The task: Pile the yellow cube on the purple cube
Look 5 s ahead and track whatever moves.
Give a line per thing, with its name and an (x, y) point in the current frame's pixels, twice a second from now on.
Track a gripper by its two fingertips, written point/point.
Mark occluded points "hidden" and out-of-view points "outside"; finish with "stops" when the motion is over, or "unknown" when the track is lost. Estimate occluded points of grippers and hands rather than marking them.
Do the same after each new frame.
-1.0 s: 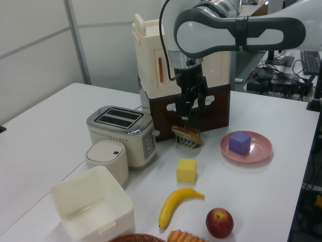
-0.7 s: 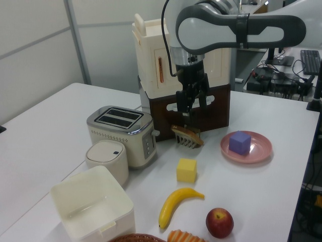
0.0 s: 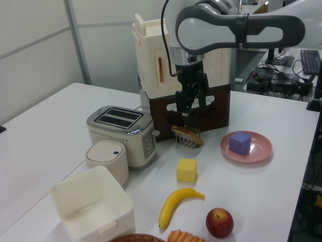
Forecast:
yellow cube: (187, 170) (187, 170) (187, 170) (187, 170) (186, 167) (198, 129) (230, 118) (242, 119) (246, 123) stops
gripper: (203, 108)/(189, 121) (191, 117)/(177, 129) (190, 137)/(180, 152) (191, 156)/(185, 172) (190, 166)/(186, 179) (203, 123)/(198, 131) (234, 116)/(230, 122) (245, 118)/(241, 124) (250, 122)/(246, 128) (248, 121)/(244, 128) (247, 122)/(243, 129)

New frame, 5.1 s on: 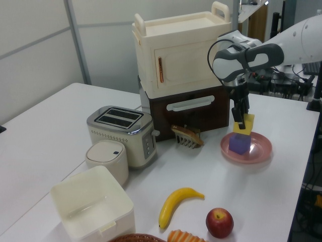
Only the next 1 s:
gripper: (247, 122)/(243, 129) (248, 120)/(243, 131) (245, 108)/(239, 118)

